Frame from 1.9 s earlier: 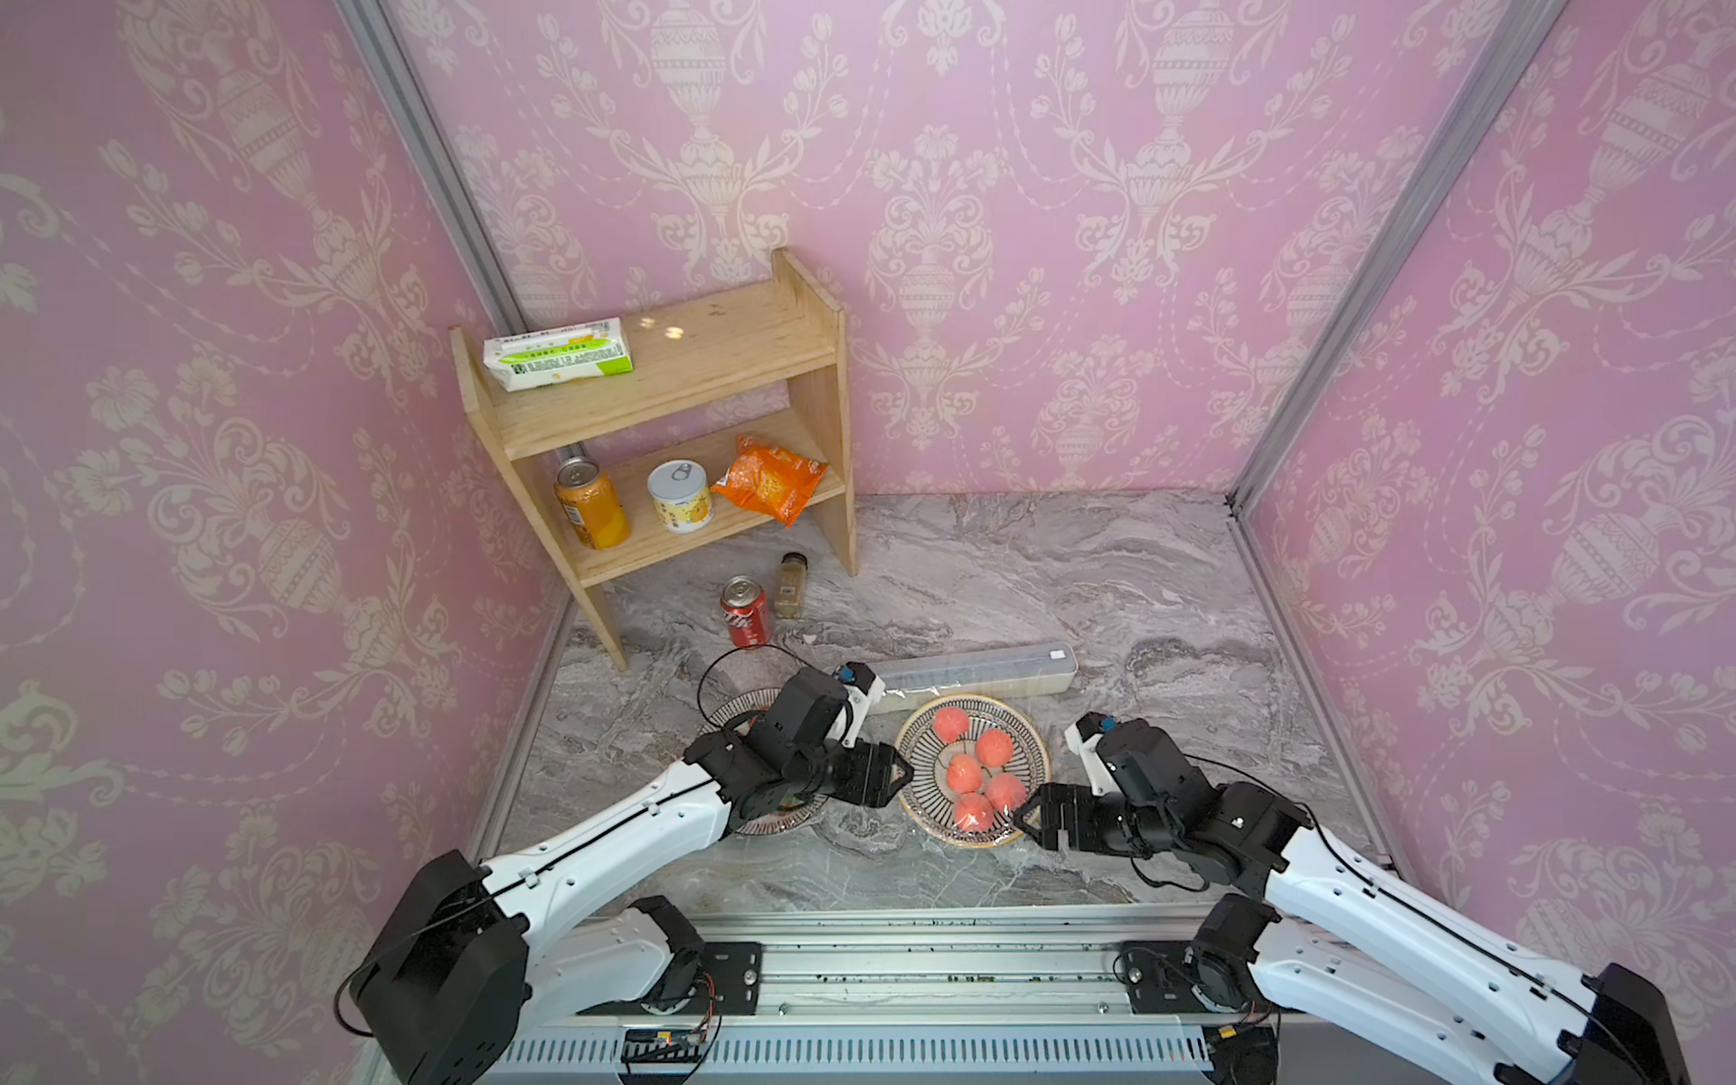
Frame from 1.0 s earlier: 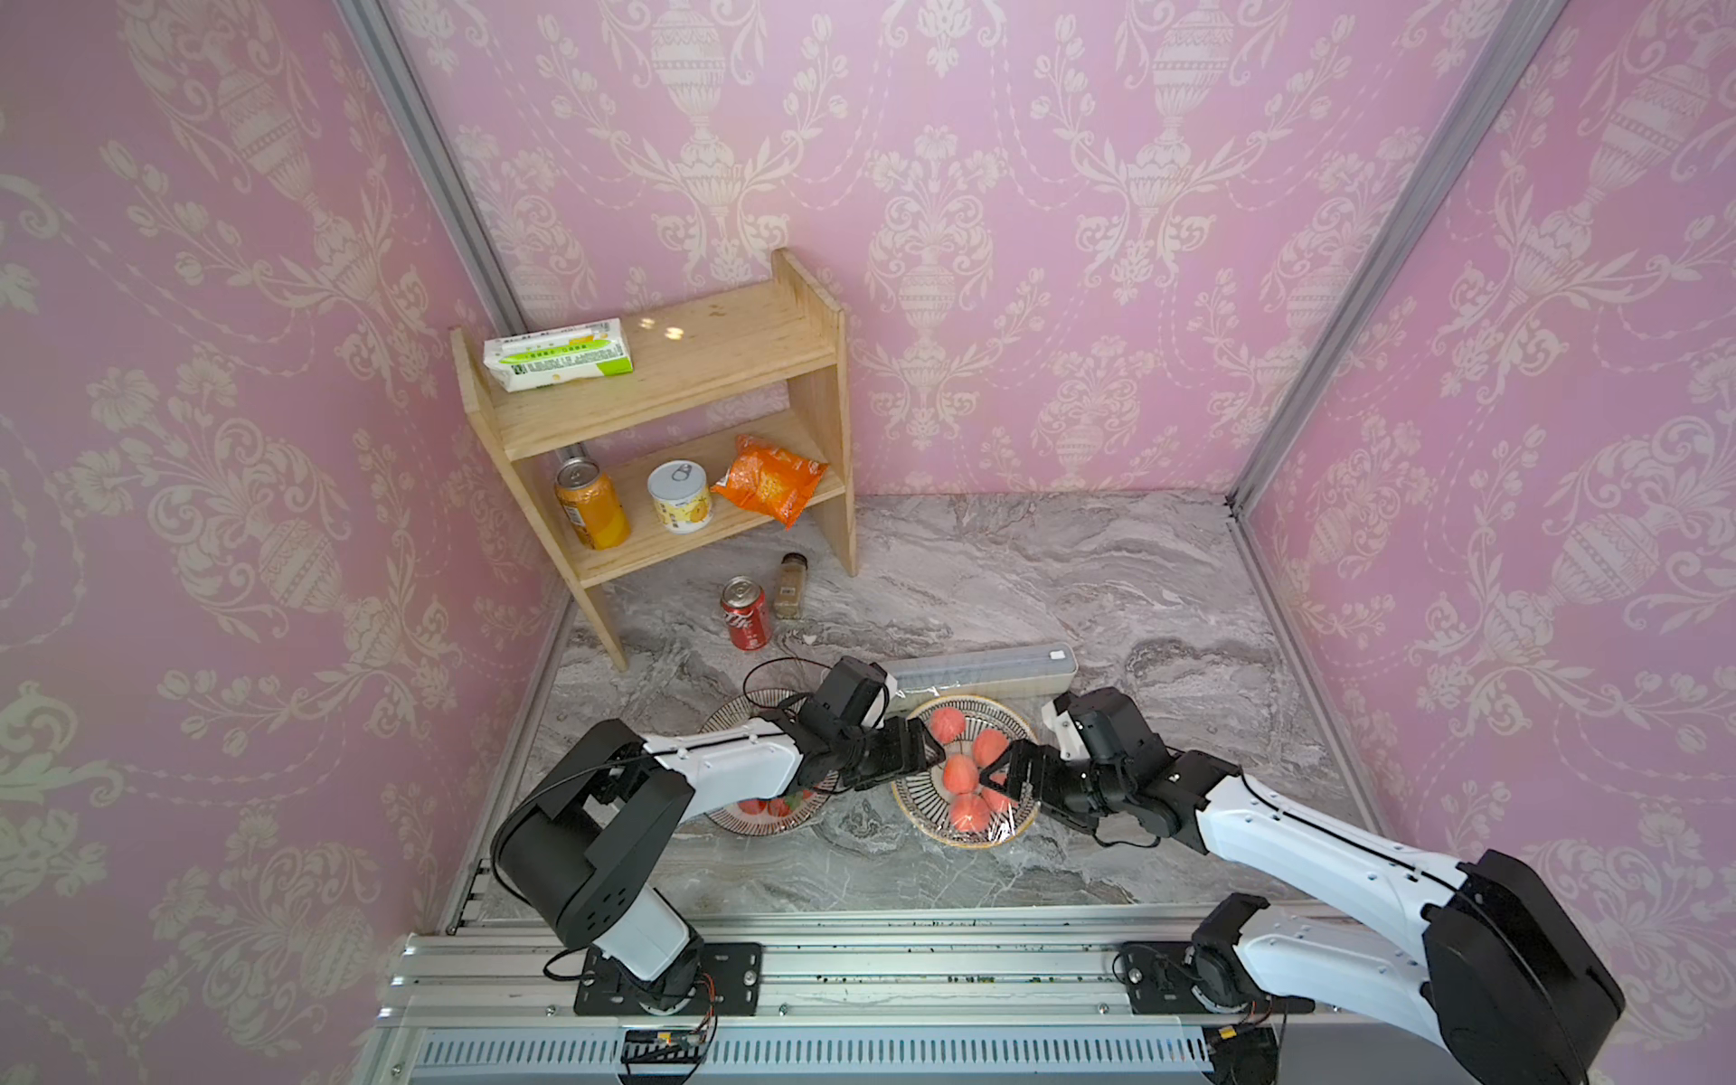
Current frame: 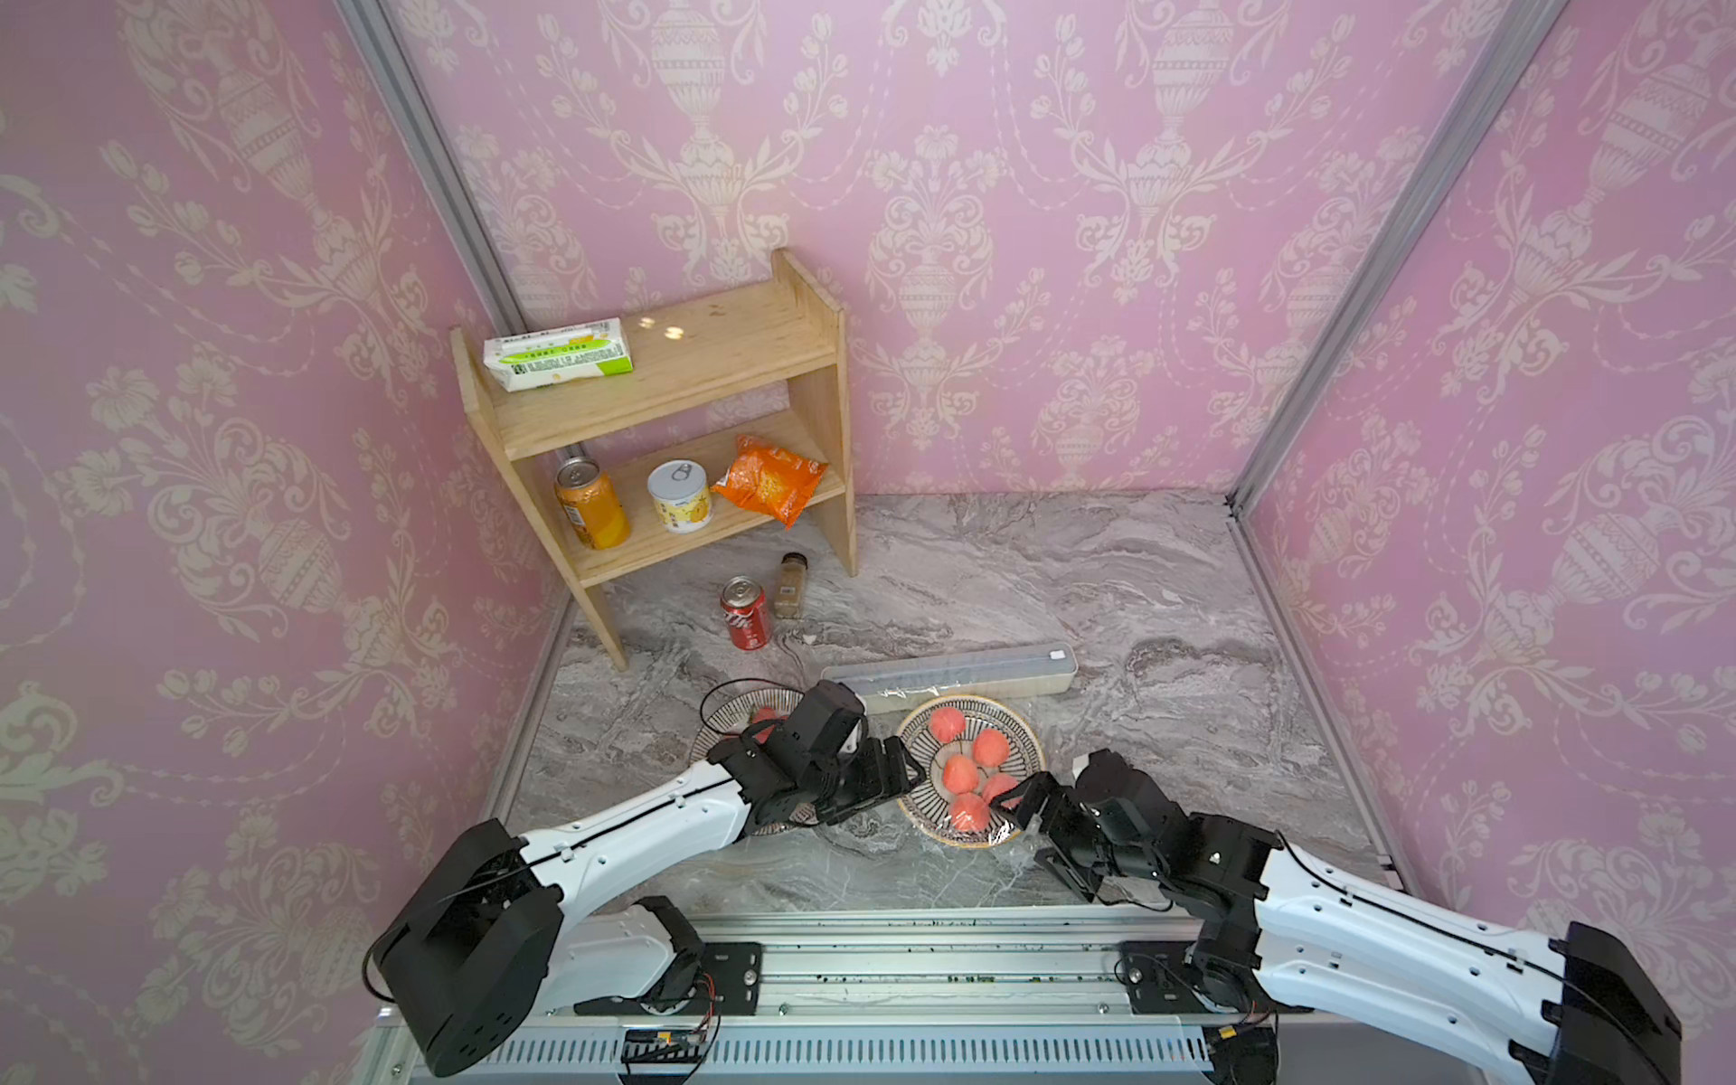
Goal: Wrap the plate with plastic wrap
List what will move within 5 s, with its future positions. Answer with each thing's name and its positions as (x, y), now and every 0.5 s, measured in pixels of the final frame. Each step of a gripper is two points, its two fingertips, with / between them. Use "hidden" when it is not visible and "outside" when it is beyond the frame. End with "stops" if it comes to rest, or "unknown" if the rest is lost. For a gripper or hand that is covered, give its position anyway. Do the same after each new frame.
robot's left gripper: (877, 798)/(925, 777) (909, 826)/(952, 797) (918, 812)/(950, 781) (891, 797)/(925, 763) (924, 834)/(964, 806) (942, 831)/(980, 802) (935, 836)/(974, 806) (932, 837)/(970, 805) (937, 830)/(972, 796) (902, 806)/(940, 770) (951, 638)/(990, 644)
robot's right gripper: (992, 804)/(1034, 855) (968, 779)/(1000, 835) (992, 765)/(1018, 822) (1036, 777)/(1067, 836) (1025, 782)/(1064, 839) (1020, 775)/(1058, 832) (1023, 775)/(1061, 832) (1017, 777)/(1056, 832) (1008, 772)/(1047, 827) (1072, 713)/(1115, 762) (1084, 653)/(1113, 680)

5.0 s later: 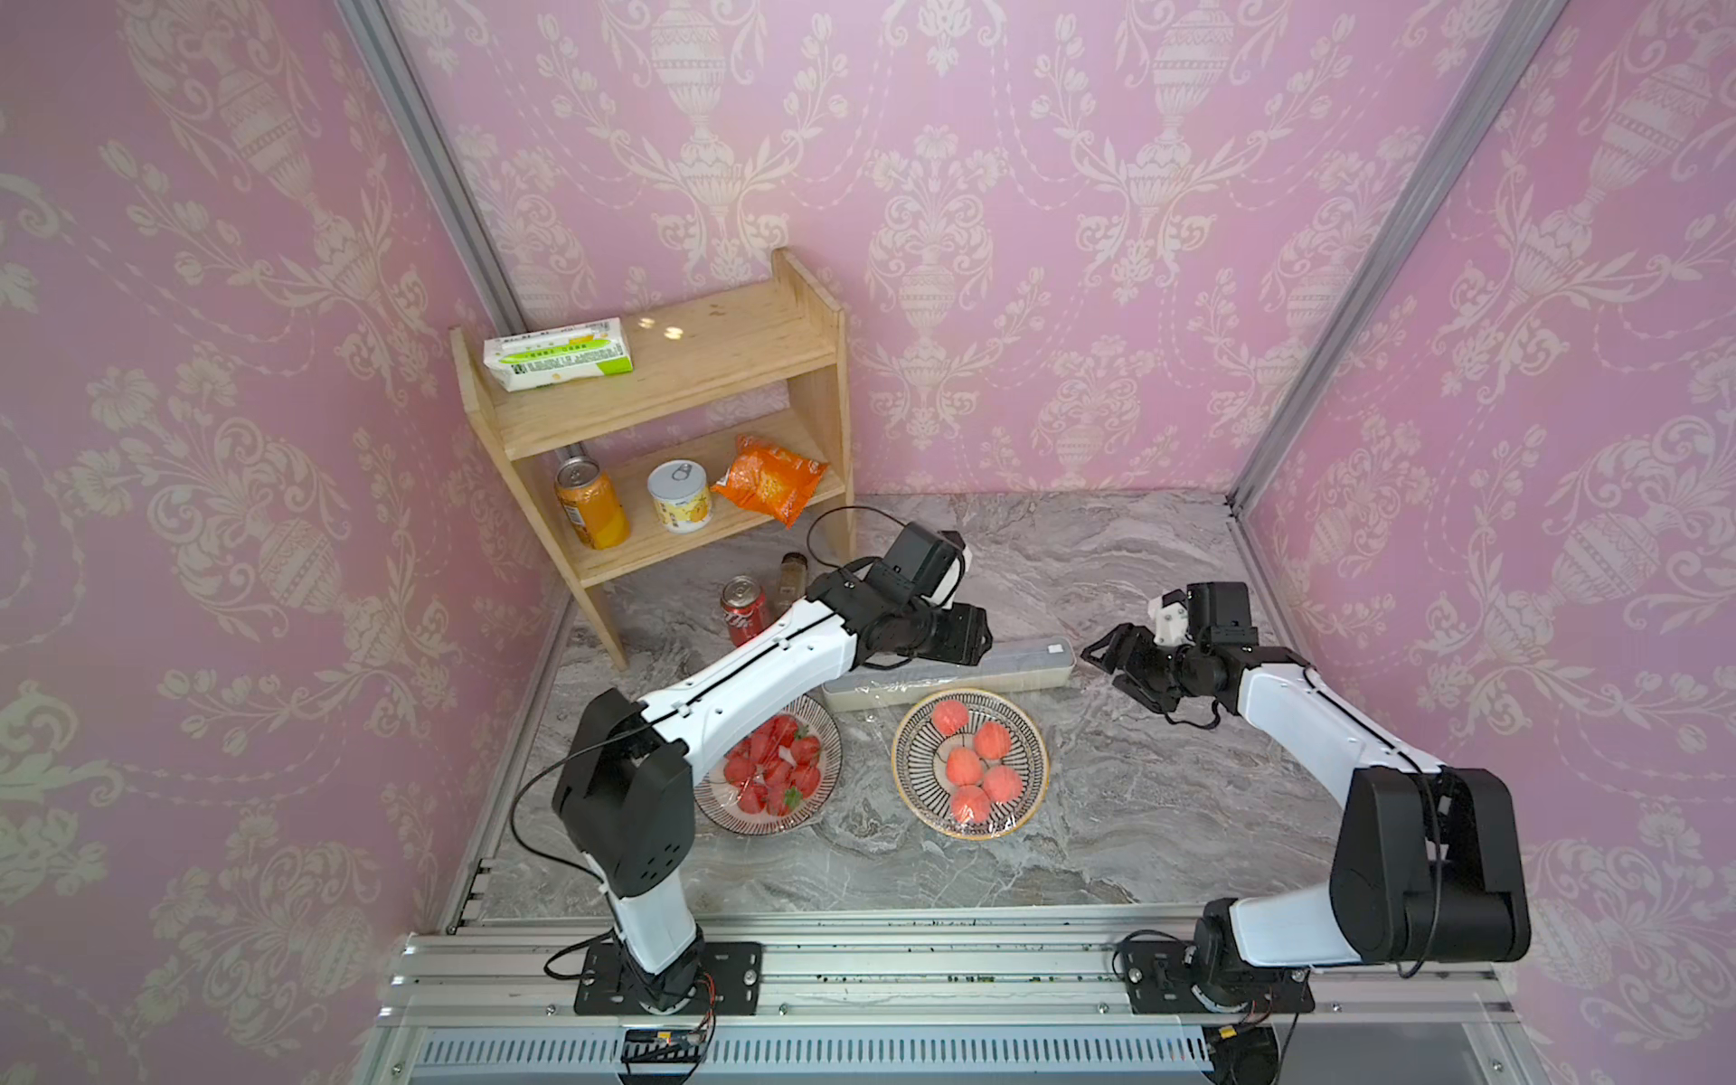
robot's left gripper: (951, 638)/(991, 643) (1019, 594)/(1052, 616) (1027, 612)/(1059, 635) (1030, 619)/(1061, 641) (1026, 620)/(1056, 644) (993, 624)/(1023, 648) (913, 634)/(945, 658) (831, 643)/(867, 665) (794, 637)/(838, 658) (831, 689)/(879, 687) (863, 710)/(916, 690)
robot's right gripper: (1083, 653)/(1113, 680) (1070, 655)/(1090, 673) (1070, 653)/(1088, 669) (1070, 654)/(1088, 670) (1071, 654)/(1089, 671) (1072, 656)/(1091, 672) (1072, 657)/(1092, 673) (1075, 657)/(1095, 673) (1075, 655)/(1095, 672) (1080, 634)/(1113, 660) (1026, 677)/(1065, 707)

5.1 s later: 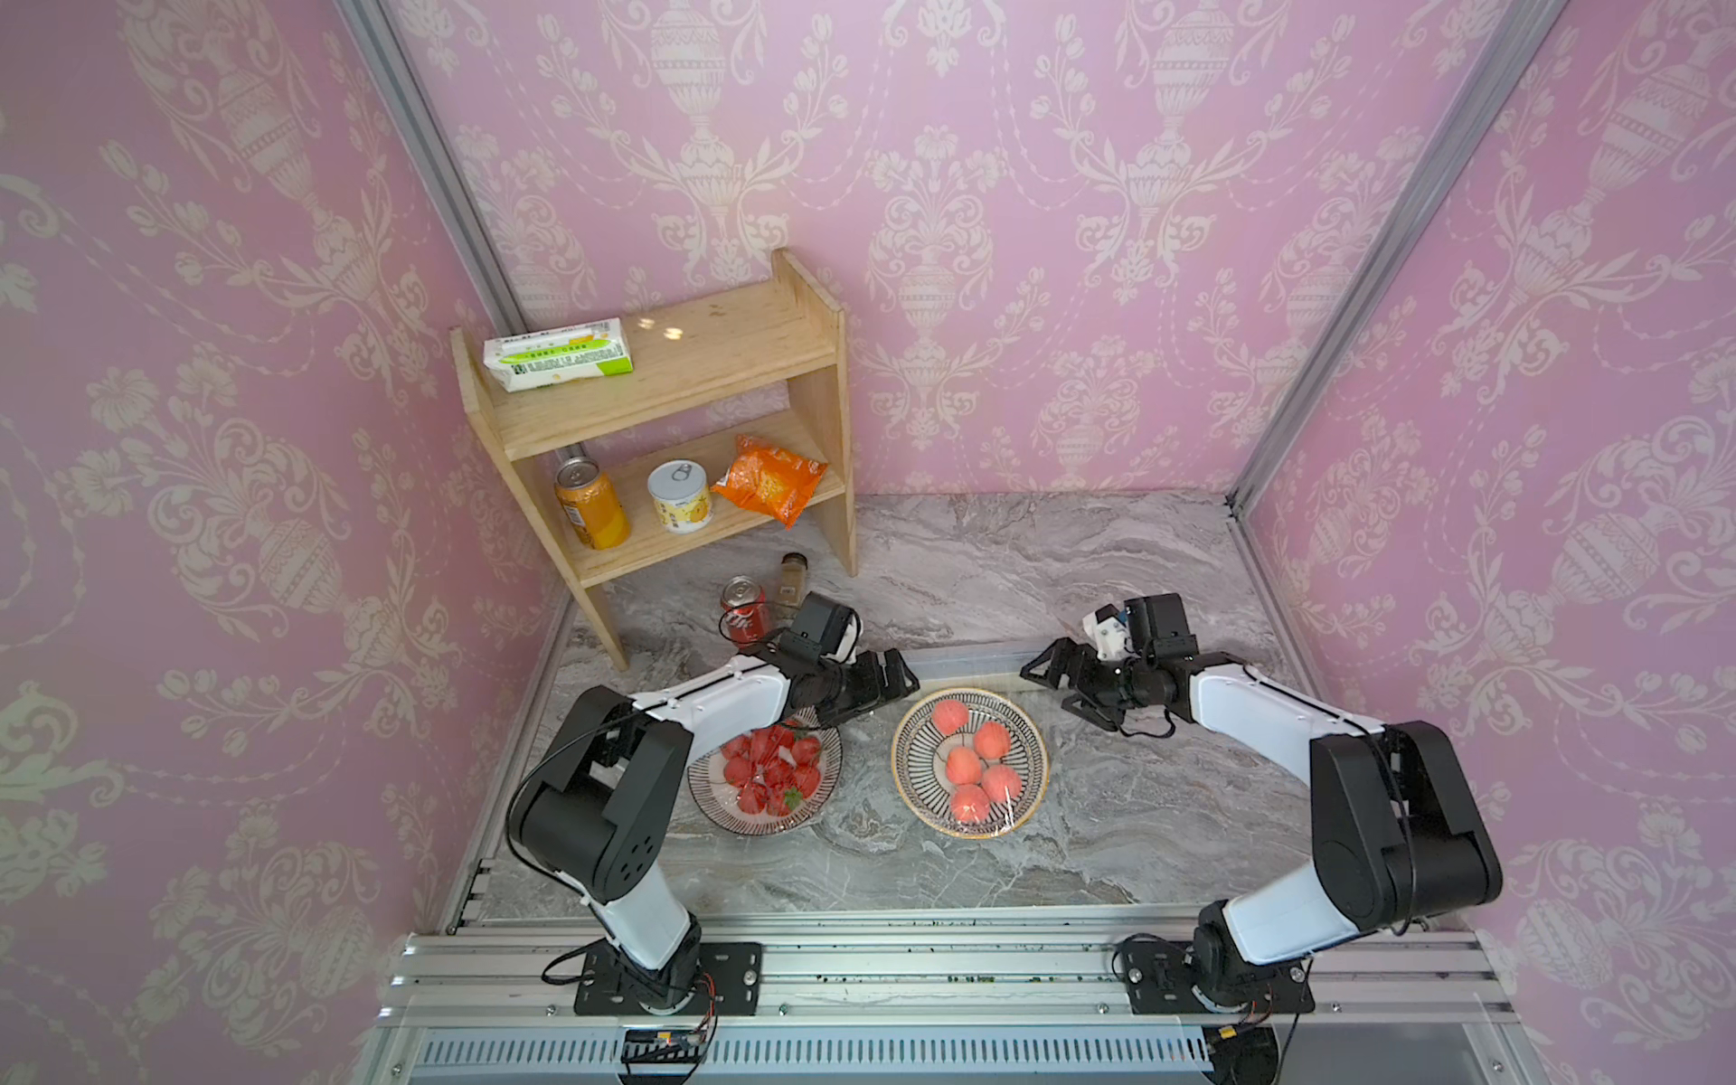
striped plate of peaches: (968, 762) (958, 722) (958, 722) (958, 722) (960, 719) (958, 732) (956, 746) (955, 754) (952, 762) stops
clear plastic wrap sheet: (968, 754) (958, 716) (958, 716) (958, 716) (960, 716) (958, 729) (956, 741) (955, 749) (952, 758) stops
robot's left gripper: (864, 707)/(916, 685) (866, 653)/(916, 630) (861, 655)/(913, 636) (893, 665)/(941, 648) (899, 687)/(947, 670) (906, 706)/(953, 687) (888, 694)/(938, 678) (940, 663)/(983, 653) (944, 671)/(984, 657) (934, 685)/(975, 669) (875, 657)/(926, 648)
robot's right gripper: (1022, 671)/(1061, 702) (1011, 622)/(1049, 651) (1020, 618)/(1058, 639) (982, 649)/(1020, 667) (981, 668)/(1018, 688) (968, 702)/(1003, 725) (1004, 708)/(1047, 728) (965, 670)/(1000, 685) (969, 676)/(1005, 695) (965, 711)/(998, 733) (971, 681)/(1007, 698)

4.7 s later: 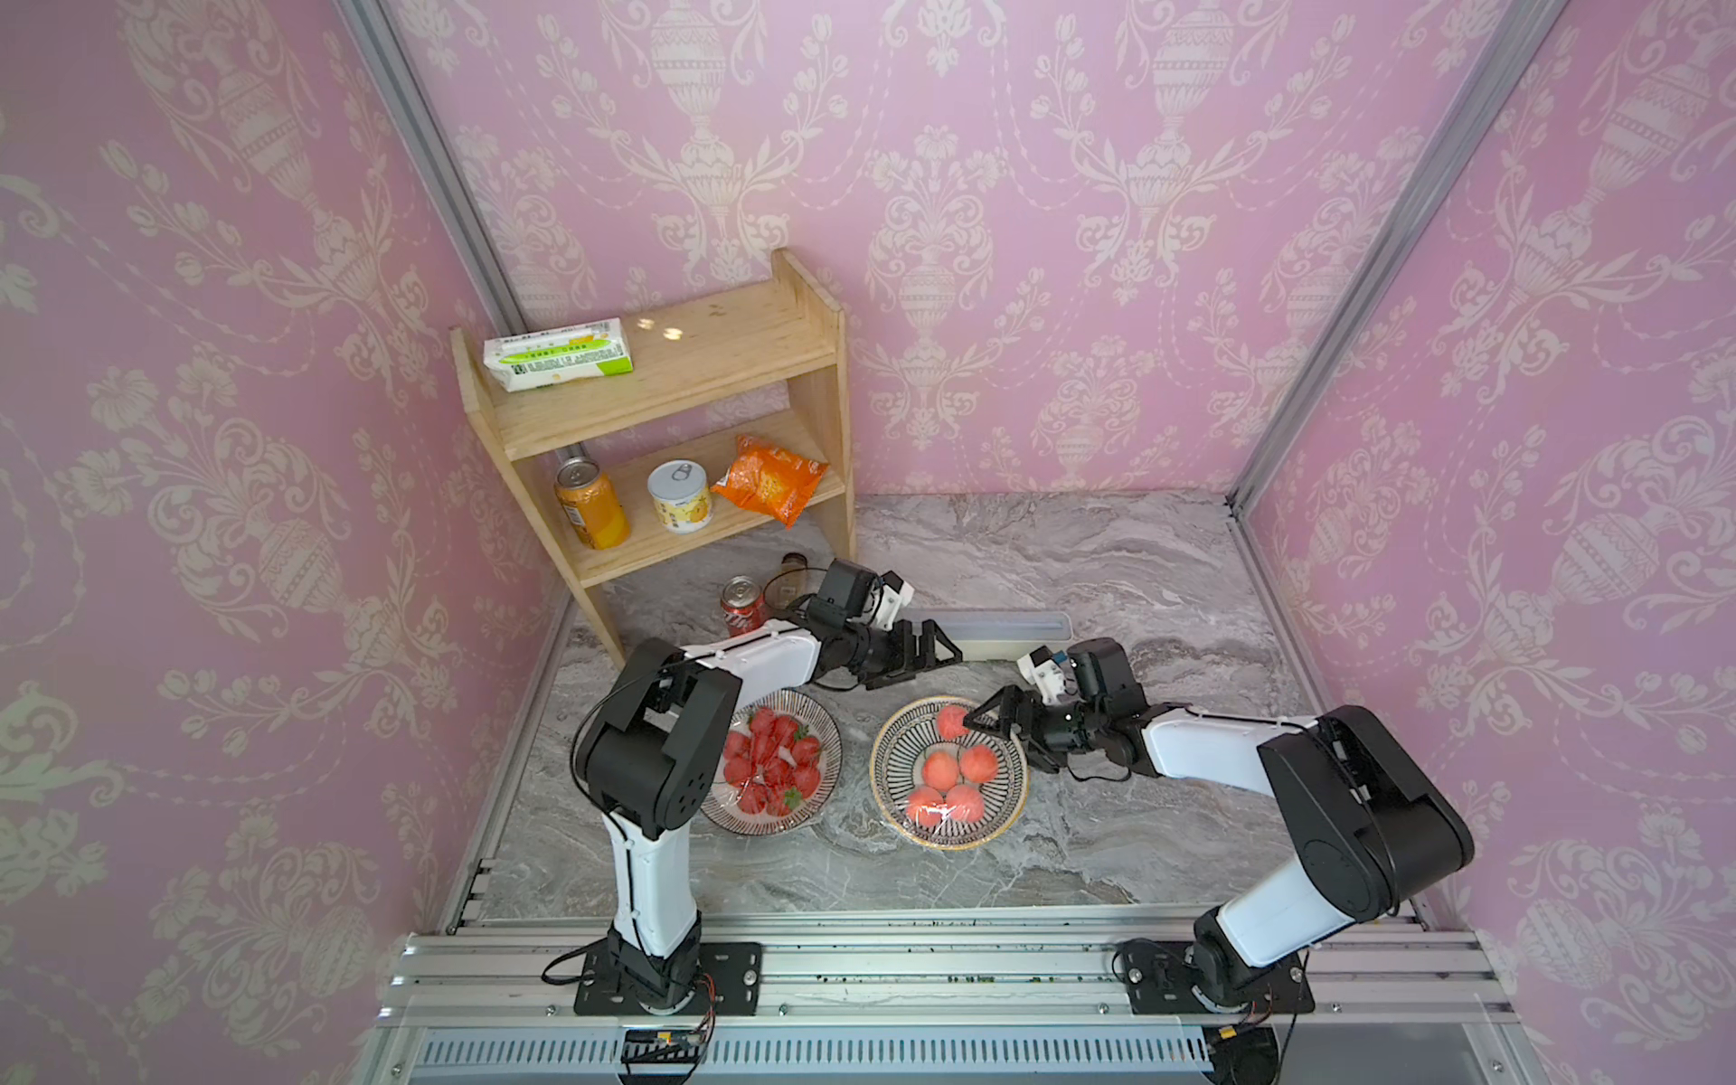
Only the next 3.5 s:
robot's left gripper: (915, 671)/(959, 656) (857, 738)/(913, 725) (861, 821)/(914, 792) (886, 820)/(937, 788) (813, 734)/(877, 717) (640, 658)/(715, 642) (596, 693)/(668, 668) (638, 679)/(703, 663)
robot's right gripper: (965, 722)/(997, 747) (942, 665)/(977, 674) (922, 682)/(956, 691) (933, 706)/(967, 716) (1068, 633)/(1129, 646) (1127, 666)/(1193, 683) (1112, 647)/(1176, 654) (1107, 645)/(1172, 649)

